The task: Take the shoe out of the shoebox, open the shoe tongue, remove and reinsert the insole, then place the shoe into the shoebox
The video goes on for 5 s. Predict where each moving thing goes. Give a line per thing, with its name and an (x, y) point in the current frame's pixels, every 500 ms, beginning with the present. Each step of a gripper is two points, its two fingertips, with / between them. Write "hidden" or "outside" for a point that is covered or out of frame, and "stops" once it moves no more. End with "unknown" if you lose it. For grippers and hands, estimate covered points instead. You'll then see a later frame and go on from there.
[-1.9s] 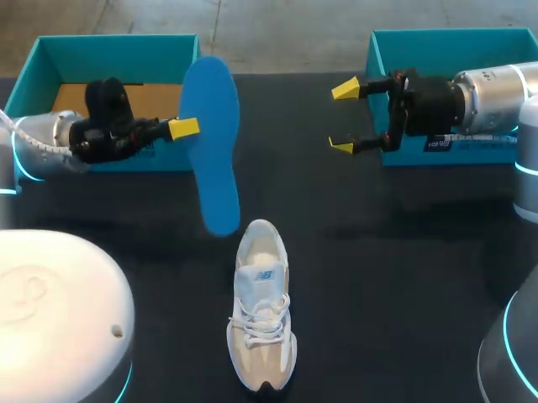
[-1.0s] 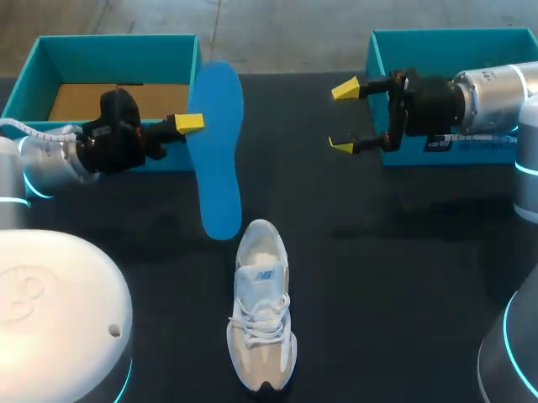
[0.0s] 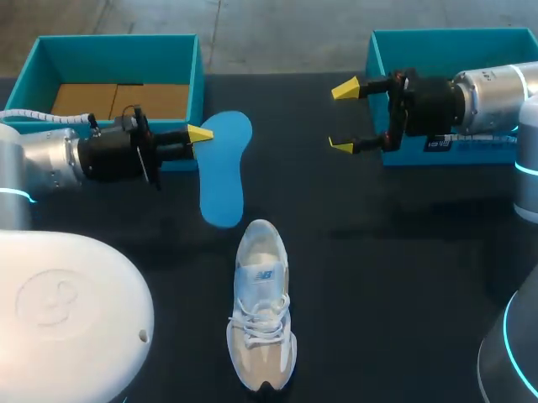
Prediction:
robot's right gripper: (332, 98)/(330, 139) (332, 98)/(330, 139) (327, 101)/(328, 141) (296, 77)/(314, 118) (259, 76)/(295, 110) (219, 84)/(268, 110) (196, 97)/(253, 111) (176, 108)/(235, 112) (168, 110)/(228, 109) (190, 108)/(249, 114) (216, 104)/(272, 120)

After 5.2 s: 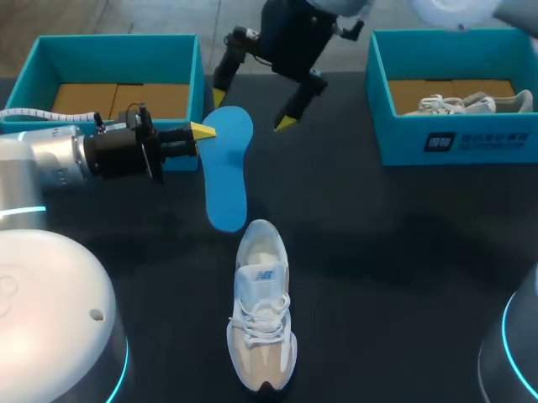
blue and black insole: (225, 165) (225, 166) (225, 166) (225, 166) (224, 166) (224, 166) (225, 160) (224, 151) (220, 139) (213, 120) (207, 114)
robot's left gripper: (215, 134)/(215, 132) (215, 134)/(214, 132) (215, 134)/(214, 132) (214, 134)/(214, 132) (214, 134)/(214, 132) (215, 134)/(214, 132) (215, 134)/(214, 132) (213, 121)/(213, 119) (208, 117)/(207, 116) (200, 107)/(199, 107) (194, 108)/(193, 110)
robot's right gripper: (218, 106)/(271, 126) (229, 112)/(273, 138) (241, 114)/(275, 146) (253, 116)/(274, 151) (256, 118)/(274, 155) (263, 118)/(277, 155) (270, 122)/(281, 156) stops

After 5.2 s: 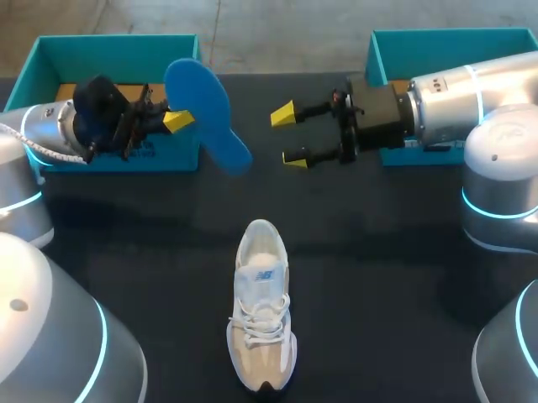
blue and black insole: (205, 113) (204, 113) (198, 118) (195, 125) (197, 127) (196, 127) (195, 127) (205, 127) (211, 128) stops
robot's left gripper: (191, 110)/(191, 113) (191, 112)/(190, 115) (184, 118)/(184, 121) (184, 125)/(184, 128) (184, 127)/(184, 130) (184, 128)/(184, 130) (184, 128)/(184, 130) (192, 129)/(192, 131) (201, 138)/(201, 139) (198, 132)/(198, 134) (198, 133)/(198, 135)

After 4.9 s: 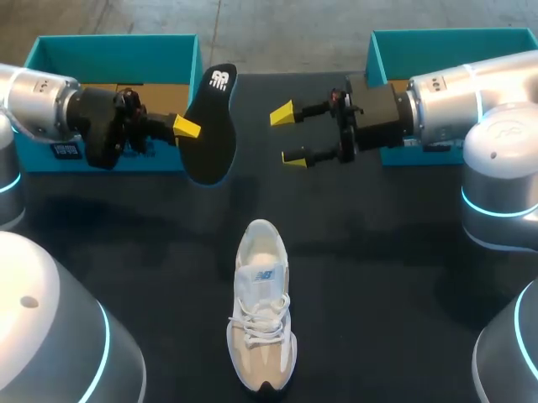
blue and black insole: (209, 127) (209, 126) (209, 126) (209, 126) (209, 126) (208, 126) (208, 125) (208, 128) (216, 125) (222, 126) (225, 127)
robot's left gripper: (198, 133)/(198, 135) (198, 133)/(199, 135) (198, 133)/(198, 135) (198, 133)/(198, 135) (198, 133)/(198, 135) (198, 133)/(198, 135) (198, 133)/(198, 135) (198, 131)/(200, 141) (184, 123)/(186, 157) (157, 145)/(153, 185) (153, 145)/(147, 186)
robot's right gripper: (271, 123)/(282, 156) (248, 112)/(267, 144) (228, 121)/(240, 143) (213, 132)/(222, 148) (206, 134)/(213, 147) (207, 137)/(210, 143) (211, 138)/(212, 140) (210, 140)/(211, 141) (218, 139)/(219, 140) (227, 150)/(227, 150) (230, 148)/(231, 149)

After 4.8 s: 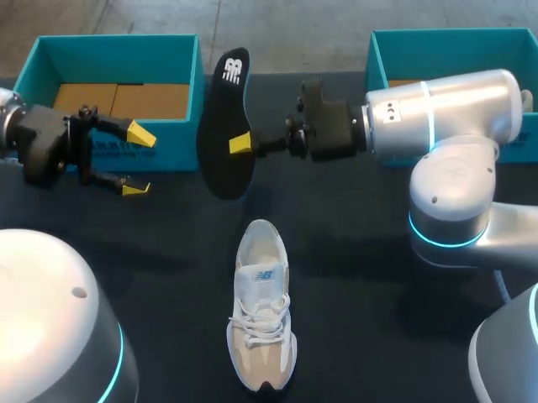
blue and black insole: (225, 127) (227, 129) (238, 136) (247, 138) (253, 143) (256, 147) (253, 153) (251, 159) (251, 168) (249, 171) (249, 173)
robot's left gripper: (153, 144)/(147, 185) (156, 147)/(149, 189) (160, 169)/(147, 216) (163, 189)/(146, 238) (165, 187)/(148, 236) (178, 198)/(157, 245) (194, 204)/(170, 247) (198, 204)/(173, 247) (202, 211)/(178, 253) (214, 214)/(188, 253) (222, 213)/(197, 252)
robot's right gripper: (230, 148)/(231, 149) (229, 156)/(230, 156) (246, 163)/(247, 164) (256, 168)/(256, 168) (260, 176)/(261, 176) (263, 182)/(263, 181) (260, 190)/(261, 190) (257, 193)/(257, 192) (258, 203)/(258, 202) (255, 207)/(255, 206) (256, 208)/(256, 207)

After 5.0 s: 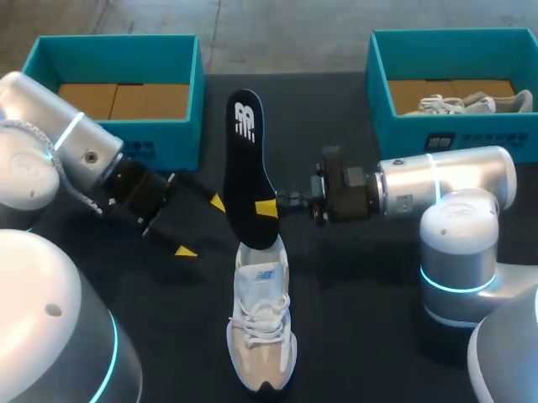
blue and black insole: (249, 173) (249, 174) (246, 176) (239, 184) (232, 191) (233, 195) (238, 193) (244, 187) (250, 182) stops
robot's right gripper: (256, 208)/(256, 207) (257, 209)/(258, 208) (252, 211)/(253, 210) (247, 220)/(247, 219) (239, 227)/(240, 226) (240, 235)/(241, 234) (243, 229)/(243, 228) (248, 220)/(249, 219) (255, 218)/(256, 217) stops

